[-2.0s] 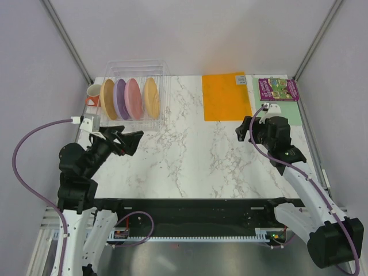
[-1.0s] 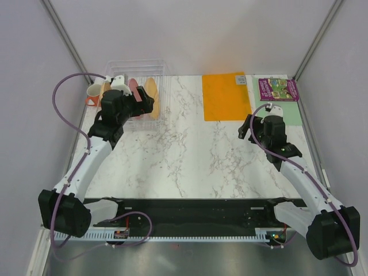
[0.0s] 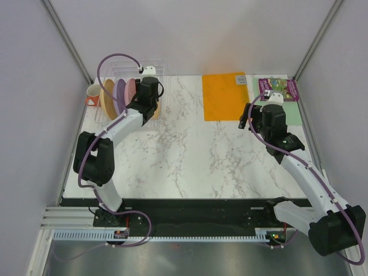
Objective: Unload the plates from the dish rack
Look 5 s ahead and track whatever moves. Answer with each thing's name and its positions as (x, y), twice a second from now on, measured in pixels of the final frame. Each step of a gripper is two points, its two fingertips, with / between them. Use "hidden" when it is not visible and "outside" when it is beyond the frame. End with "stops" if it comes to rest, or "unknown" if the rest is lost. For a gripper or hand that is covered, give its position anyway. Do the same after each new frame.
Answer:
yellow plate: (151, 98) hidden (178, 89) (197, 115) (206, 131) (210, 135) (217, 141) (221, 152) (223, 154) stops
robot's left gripper: (143, 92)/(150, 92) (142, 88)/(142, 88) (156, 68)/(156, 68) (174, 105)/(174, 105) (187, 125)/(187, 125) (180, 125)/(193, 126) (142, 125)/(162, 122) (125, 122)/(147, 118) (114, 118)/(136, 113) (115, 98)/(134, 94) (122, 93)/(138, 91)
robot's right gripper: (241, 118)/(262, 120) (242, 118)/(263, 121) (243, 121)/(263, 124) (231, 125)/(248, 127) (222, 130)/(236, 131) (229, 134)/(229, 134) (240, 140)/(240, 140) (241, 152)/(241, 152) (244, 148)/(259, 152) (250, 134)/(266, 139) (249, 135)/(266, 140)

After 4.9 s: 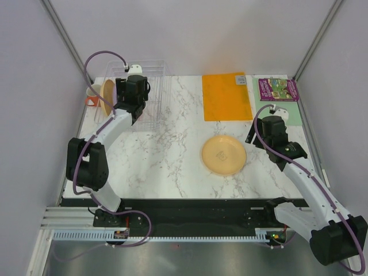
pink plate: hidden hidden (131, 91) (147, 81) (187, 111) (197, 135) (200, 138) (208, 141) (220, 141) (224, 150) (224, 154)
robot's left gripper: (122, 92)/(138, 91) (123, 90)/(128, 89) (124, 86)/(124, 86) (137, 76)/(137, 76) (158, 101)/(158, 101) (175, 129)/(175, 129) (178, 129)/(178, 129) (170, 129)/(185, 129) (155, 132)/(174, 130) (142, 131)/(161, 129) (137, 132)/(156, 129)
robot's right gripper: (249, 135)/(266, 140) (249, 136)/(265, 140) (249, 136)/(265, 141) (248, 135)/(265, 139) (232, 129)/(246, 131) (222, 130)/(233, 132) (223, 137)/(223, 137) (231, 139)/(231, 139) (244, 140)/(244, 140) (246, 150)/(246, 150) (237, 151)/(252, 155)

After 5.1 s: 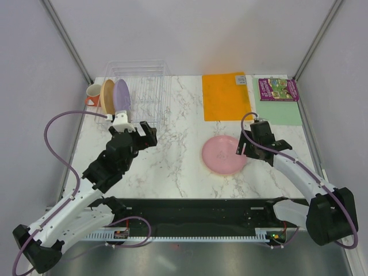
purple plate: (121, 99) hidden (121, 99) (121, 99) (121, 99) (123, 95) (126, 87) (123, 92) (126, 100) stops
yellow plate: (109, 99) (109, 99) (109, 99) (109, 99) (109, 99) (111, 97) (115, 91) (112, 96) (115, 105) stops
robot's left gripper: (134, 131)/(154, 128) (108, 104)/(129, 99) (110, 96)/(129, 93) (111, 93)/(124, 92) (115, 93)/(115, 93) (112, 92)/(112, 92) (120, 77)/(120, 77) (115, 81)/(115, 81) (121, 92)/(121, 92) (124, 88)/(124, 88) (123, 89)/(123, 89)
robot's right gripper: (238, 151)/(253, 154) (241, 141)/(258, 145) (239, 142)/(256, 146) (238, 142)/(254, 146) stops

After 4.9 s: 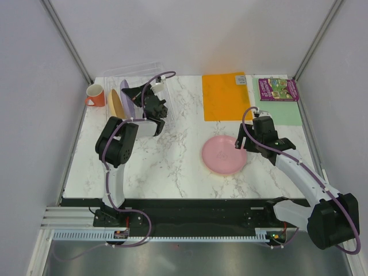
purple plate: (128, 100) (125, 98) (117, 97) (155, 93) (187, 122) (200, 143) (206, 143) (220, 143) (224, 152) stops
robot's left gripper: (123, 89)/(123, 89) (120, 85)/(120, 85) (117, 82)/(117, 82) (140, 80)/(140, 80) (171, 117)/(171, 117) (180, 127)/(180, 127) (176, 126)/(188, 129) (142, 132)/(163, 134) (133, 135)/(154, 136) (123, 134)/(145, 133) (98, 118)/(118, 114)
robot's right gripper: (236, 143)/(253, 146) (235, 143)/(251, 146) (234, 143)/(250, 145) (234, 139)/(250, 141) (225, 135)/(238, 136) (219, 138)/(231, 140) (222, 143)/(222, 143) (240, 145)/(240, 145) (238, 151)/(246, 153) (237, 150)/(254, 154) (237, 144)/(255, 147)

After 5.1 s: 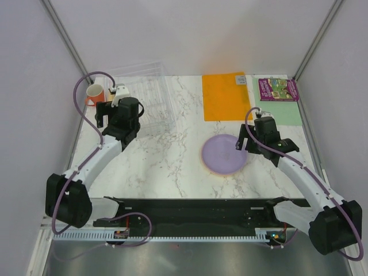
yellow plate: (117, 109) (117, 109) (117, 109) (115, 101) (108, 99) (110, 95) (143, 93) (182, 110) (200, 137) (205, 144) (217, 143)
clear wire dish rack: (139, 100) (139, 100) (139, 100) (138, 100) (131, 101) stops
robot's left gripper: (97, 116)/(116, 112) (104, 105)/(120, 103) (109, 104)/(110, 103) (106, 93)/(107, 93) (105, 90)/(106, 90) (108, 85)/(108, 85) (132, 79)/(133, 79) (170, 109)/(170, 110) (184, 131)/(185, 131) (189, 133)/(189, 133) (163, 133)/(181, 137)
robot's right gripper: (237, 144)/(255, 147) (234, 144)/(251, 146) (233, 145)/(250, 147) (232, 145)/(249, 147) (232, 145)/(249, 147) (232, 145)/(249, 148) (233, 143)/(250, 145) (229, 137)/(245, 139) (222, 139)/(236, 141) (223, 143)/(223, 143) (239, 135)/(239, 135)

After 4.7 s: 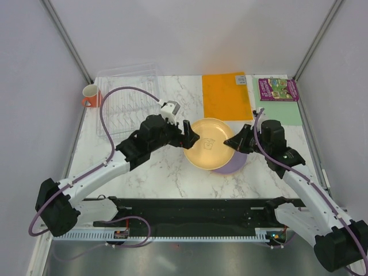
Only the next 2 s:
yellow plate: (209, 144) (224, 141) (225, 151) stops
robot's left gripper: (181, 130)/(198, 136) (148, 136)/(166, 138) (142, 139)/(161, 141) (142, 142)/(162, 143) (135, 131)/(157, 133)
robot's right gripper: (227, 142)/(227, 142) (243, 142)/(243, 142) (239, 151)/(245, 153) (244, 136)/(264, 141) (255, 124)/(277, 128)

